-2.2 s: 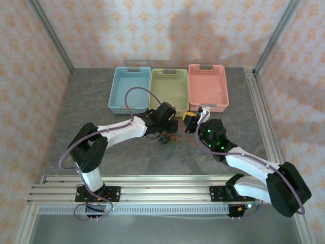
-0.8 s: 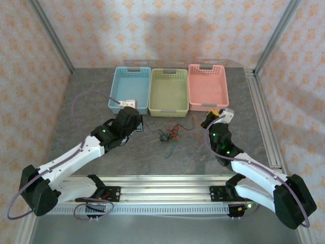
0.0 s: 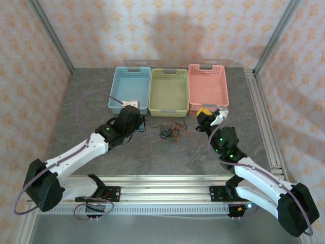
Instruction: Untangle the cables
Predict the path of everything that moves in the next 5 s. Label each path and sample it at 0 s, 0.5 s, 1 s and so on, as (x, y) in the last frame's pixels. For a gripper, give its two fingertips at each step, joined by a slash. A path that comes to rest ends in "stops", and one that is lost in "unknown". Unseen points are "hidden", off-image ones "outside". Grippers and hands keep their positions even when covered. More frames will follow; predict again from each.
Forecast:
orange cable: (184, 133) (188, 132) (191, 132) (192, 133) (192, 133) (192, 133) (192, 133) (192, 133) (192, 133) (193, 132) (194, 131)
robot's left gripper: (141, 118)/(141, 118) (143, 121)/(153, 121) (158, 124)/(168, 126) (158, 127)/(169, 129) (159, 127)/(169, 129) (159, 127)/(169, 129) (159, 127)/(169, 129) (159, 127)/(169, 129) (162, 129)/(172, 131) (170, 132)/(171, 132) (169, 132)/(169, 132)
robot's right gripper: (201, 109)/(201, 109) (221, 109)/(221, 109) (226, 113)/(233, 117) (208, 106)/(217, 109) (193, 118)/(199, 122) (187, 131)/(192, 136) (187, 137)/(192, 141) (190, 134)/(191, 136) (190, 133)/(190, 133) (189, 132)/(189, 132) (193, 131)/(193, 131)

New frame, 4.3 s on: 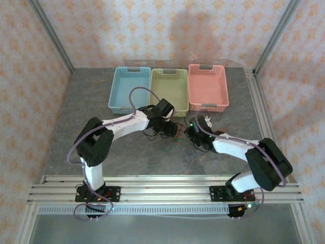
orange cable: (192, 133) (194, 132) (195, 131) (199, 129) (205, 127) (208, 117) (211, 100) (210, 93) (211, 93) (196, 85) (172, 79)
green cable: (170, 137) (170, 136) (171, 136) (172, 134) (173, 133) (174, 131) stops
robot's left gripper: (167, 130)/(174, 132) (170, 132)/(170, 132) (168, 131)/(168, 131) (165, 129)/(165, 129) stops
robot's right gripper: (189, 132)/(189, 132) (191, 133)/(191, 133) (208, 126)/(208, 126) (225, 130)/(225, 130) (234, 121)/(234, 121) (230, 99)/(230, 99) (237, 73)/(237, 73) (227, 74)/(227, 74) (220, 76)/(220, 76) (199, 58)/(199, 58) (174, 56)/(174, 56)

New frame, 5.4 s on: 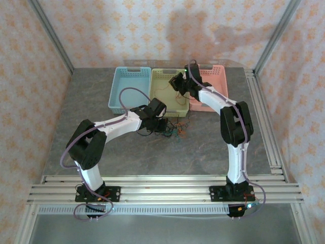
orange cable: (179, 129) (179, 129) (178, 129) (177, 129) (176, 129) (175, 128) (176, 129) (177, 129) (179, 130) (183, 127) (187, 123)
green cable: (174, 131) (174, 131) (173, 131) (171, 131) (170, 131) (169, 130) (170, 131) (171, 132) (172, 133) (165, 130) (155, 124)
black cable: (166, 129) (165, 129) (165, 130) (163, 130) (163, 130) (162, 129) (163, 129) (164, 129) (166, 130) (160, 127) (151, 123)
robot's left gripper: (164, 128)/(164, 128) (164, 128)/(164, 128) (163, 128)/(163, 128) (163, 128)/(163, 128) (162, 127)/(162, 127) (161, 127)/(161, 127) (164, 127)/(164, 127) (166, 127)/(166, 127) (166, 127)/(166, 127) (165, 127)/(165, 127) (154, 121)/(154, 121)
robot's right gripper: (170, 83)/(170, 83) (177, 85)/(181, 88) (188, 105)/(192, 106) (173, 119)/(178, 120) (173, 125)/(177, 126) (174, 124)/(178, 126) (175, 124)/(179, 126) (179, 124)/(182, 126) (183, 124)/(185, 125) (191, 122)/(191, 122) (204, 121)/(204, 121)

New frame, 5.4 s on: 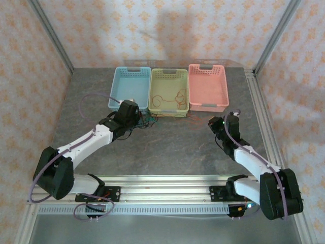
orange cable: (191, 119) (200, 121) (206, 123) (196, 111) (186, 98) (178, 98) (170, 97) stops
green cable: (147, 119) (142, 119) (141, 121) (141, 122) (143, 122) (144, 122) (145, 122) (155, 123) (166, 125) (169, 128) (167, 123)
black cable: (143, 120) (139, 119) (140, 121) (140, 123) (140, 124) (141, 124) (142, 124) (151, 125) (160, 127) (163, 128) (162, 125)
robot's left gripper: (139, 118)/(139, 118) (131, 118)/(131, 118) (132, 120)/(132, 120) (134, 122)/(134, 122) (135, 122)/(135, 122) (136, 122)/(136, 122) (137, 122)/(137, 122) (144, 123)/(144, 123) (156, 125)/(156, 125) (159, 126)/(159, 126) (158, 121)/(158, 121)
robot's right gripper: (212, 119)/(212, 119) (220, 120)/(220, 120) (220, 120)/(220, 120) (208, 111)/(208, 111) (192, 74)/(192, 74) (175, 73)/(175, 73) (168, 85)/(172, 88) (185, 97)/(190, 99) (183, 114)/(187, 116) (178, 115)/(183, 117) (173, 119)/(177, 121)

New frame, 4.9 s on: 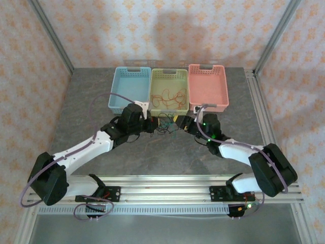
green cable: (167, 124) (166, 123) (165, 121) (165, 120) (160, 116) (158, 115) (157, 116) (160, 118) (162, 118) (162, 121) (162, 121)
black cable: (162, 125) (161, 124) (160, 123) (160, 123) (157, 121) (155, 120) (154, 121) (157, 122) stops
robot's left gripper: (158, 121)/(158, 121) (157, 120)/(157, 120) (155, 119)/(155, 119) (154, 119)/(154, 119) (150, 117)/(150, 117) (147, 116)/(147, 116) (143, 117)/(143, 117) (147, 116)/(147, 116) (140, 116)/(148, 115) (138, 118)/(148, 116) (143, 121)/(153, 119)
robot's right gripper: (175, 118)/(179, 120) (172, 119)/(175, 120) (171, 120)/(174, 121) (173, 116)/(177, 116) (163, 125)/(168, 125) (162, 129)/(163, 129) (162, 129)/(162, 129) (176, 122)/(177, 122) (176, 123)/(176, 123) (172, 125)/(172, 125) (173, 125)/(173, 125)

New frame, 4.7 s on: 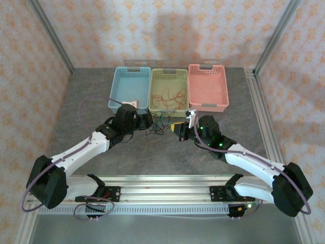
green cable: (162, 122) (163, 121) (163, 120) (162, 120) (162, 120) (170, 114) (175, 110) stops
robot's left gripper: (141, 119)/(151, 118) (142, 121)/(153, 119) (140, 120)/(151, 116) (143, 124)/(150, 120) (145, 122)/(145, 122) (131, 115)/(131, 115) (120, 117)/(120, 117) (121, 117)/(121, 117) (131, 118)/(142, 115) (156, 114)/(167, 117) (164, 121)/(171, 124)
robot's right gripper: (172, 125)/(172, 125) (174, 123)/(174, 123) (175, 122)/(175, 122) (175, 122)/(175, 122) (176, 122)/(176, 122) (197, 115)/(197, 115) (208, 115)/(208, 115) (196, 116)/(196, 116) (192, 117)/(192, 117) stops

